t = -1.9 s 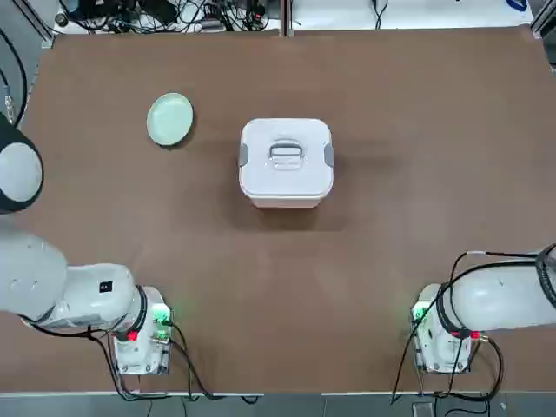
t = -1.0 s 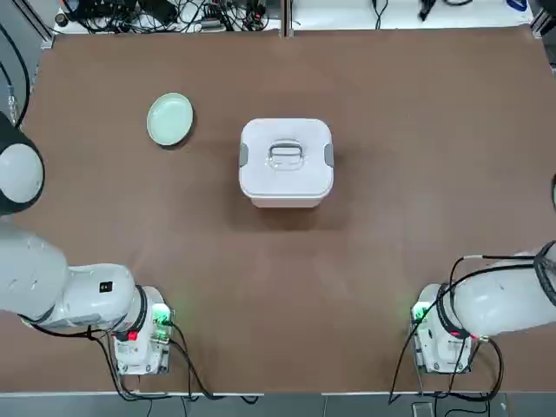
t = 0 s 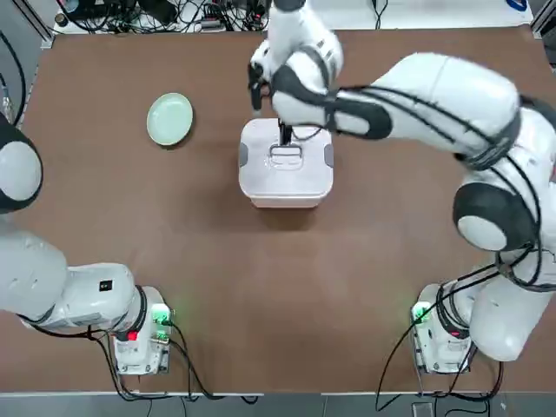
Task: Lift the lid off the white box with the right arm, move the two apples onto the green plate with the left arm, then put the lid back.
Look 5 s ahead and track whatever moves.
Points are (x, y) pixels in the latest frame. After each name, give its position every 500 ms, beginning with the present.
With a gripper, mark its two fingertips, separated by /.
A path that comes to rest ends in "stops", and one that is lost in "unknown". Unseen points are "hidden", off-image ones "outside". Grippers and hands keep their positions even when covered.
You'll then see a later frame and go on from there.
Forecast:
white lid with grey handle: (286, 157) (286, 157) (286, 157) (286, 157) (286, 157) (286, 157) (286, 157) (286, 152) (306, 121) (334, 95) (354, 97)
right gripper: (284, 147)/(285, 130) (286, 152)/(287, 136) (288, 158)/(288, 142) (288, 158)/(288, 143) (287, 155)/(287, 142) (287, 153)/(287, 144) (287, 151)/(287, 145) (287, 145)/(287, 141) (309, 116)/(309, 111) (339, 92)/(340, 87) (360, 93)/(361, 89)

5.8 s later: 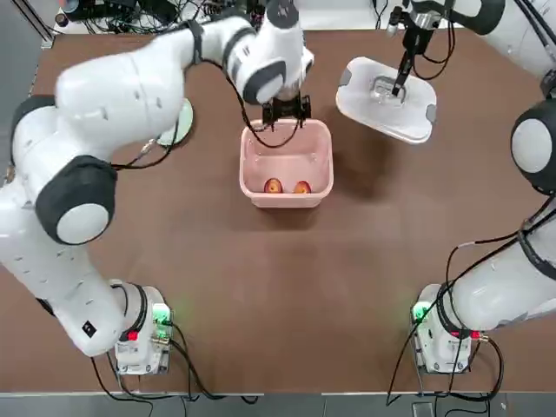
white lid with grey handle: (386, 100) (387, 100) (389, 100) (395, 99) (399, 97) (400, 97) (401, 97) (403, 95) (404, 87) (406, 80) (407, 73)
red-yellow apple: (302, 189) (302, 189) (302, 189) (302, 189) (302, 189) (301, 178) (282, 133) (215, 77) (196, 87) (177, 96) (162, 103)
left gripper: (272, 130)/(301, 128) (282, 156)/(309, 154) (290, 179)/(315, 176) (291, 185)/(314, 183) (293, 190)/(313, 188) (292, 180)/(312, 177) (272, 131)/(293, 128) (204, 75)/(226, 72) (185, 85)/(207, 82) (166, 95)/(187, 92) (157, 102)/(178, 100)
right gripper: (394, 96)/(396, 91) (396, 96)/(398, 92) (398, 96)/(400, 92) (402, 94)/(403, 89) (406, 92)/(407, 88) (407, 92)/(408, 88) (408, 92)/(409, 88) (410, 91)/(411, 86) (412, 83)/(413, 78) (413, 75)/(414, 71) (415, 68)/(416, 63)

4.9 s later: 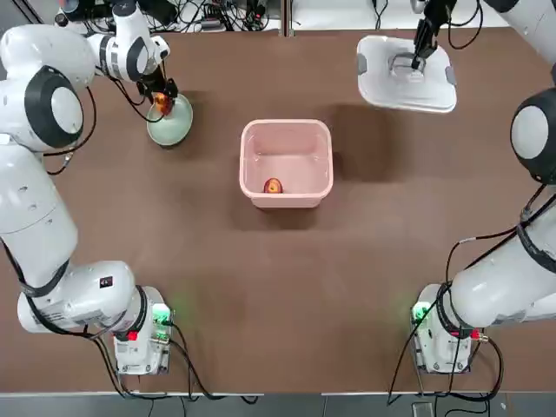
white lid with grey handle: (407, 74) (408, 70) (410, 66) (411, 65) (409, 75) (403, 79) (398, 84) (396, 88) (393, 89) (389, 89) (380, 91)
red-yellow apple: (273, 188) (273, 188) (273, 188) (273, 188) (273, 188) (273, 188) (273, 188) (273, 188) (261, 161) (241, 118) (217, 79)
left gripper: (151, 102)/(171, 101) (180, 100)/(203, 97) (210, 98)/(235, 93) (238, 105)/(265, 100) (257, 150)/(284, 146) (262, 185)/(288, 183) (261, 191)/(284, 190) (263, 191)/(283, 190) (251, 163)/(271, 161) (230, 116)/(251, 113) (205, 75)/(227, 71)
right gripper: (414, 69)/(415, 64) (416, 65)/(417, 60) (418, 61)/(419, 56) (419, 60)/(420, 55) (415, 70)/(416, 65) (410, 74)/(411, 69) (405, 78)/(406, 74) (402, 83)/(403, 78) (399, 83)/(400, 79) (396, 83)/(396, 79) (387, 84)/(388, 80)

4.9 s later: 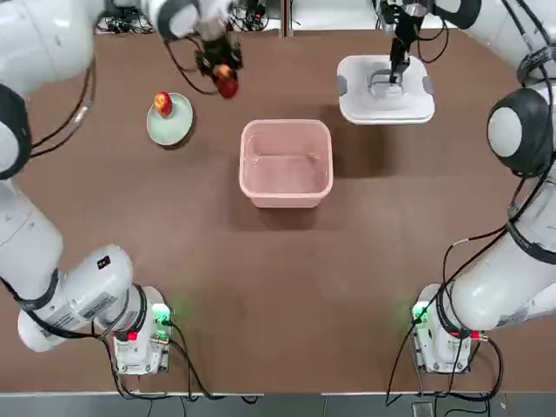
white lid with grey handle: (386, 89) (357, 98) (325, 116) (301, 137) (293, 148) (288, 156) stops
red-yellow apple: (226, 83) (189, 68) (177, 71) (173, 83) (174, 93) (174, 110) (174, 118) stops
left gripper: (214, 79)/(235, 75) (176, 64)/(197, 59) (165, 67)/(186, 64) (162, 80)/(182, 77) (164, 90)/(184, 86) (163, 107)/(183, 103) (158, 111)/(183, 107) (148, 79)/(174, 77) (131, 54)/(161, 56) (116, 31)/(147, 36) (109, 24)/(142, 28)
right gripper: (393, 83)/(394, 79) (363, 92)/(364, 87) (331, 111)/(332, 107) (307, 132)/(308, 128) (299, 144)/(300, 139) (294, 151)/(295, 147) (294, 152)/(294, 148) (292, 155)/(293, 144) (292, 157)/(293, 142) (293, 154)/(295, 137) (326, 100)/(329, 83)

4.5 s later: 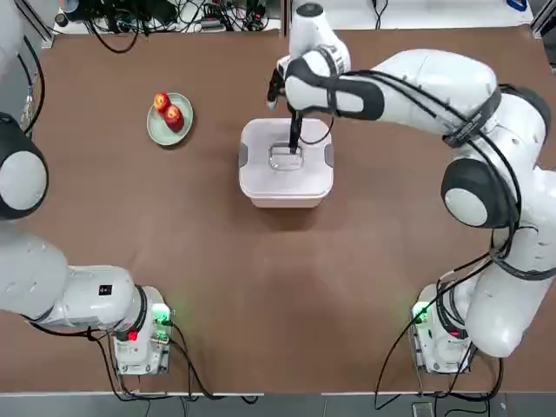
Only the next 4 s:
left gripper: (116, 31)/(147, 36) (109, 24)/(142, 28) (113, 22)/(146, 26) (116, 20)/(149, 24) (109, 19)/(142, 23) (99, 18)/(132, 22) (89, 17)/(122, 21) stops
right gripper: (293, 154)/(295, 137) (326, 100)/(329, 83) (390, 68)/(405, 55) (454, 35)/(480, 27) (467, 25)/(498, 20) (468, 20)/(501, 18) (469, 16)/(504, 16) stops

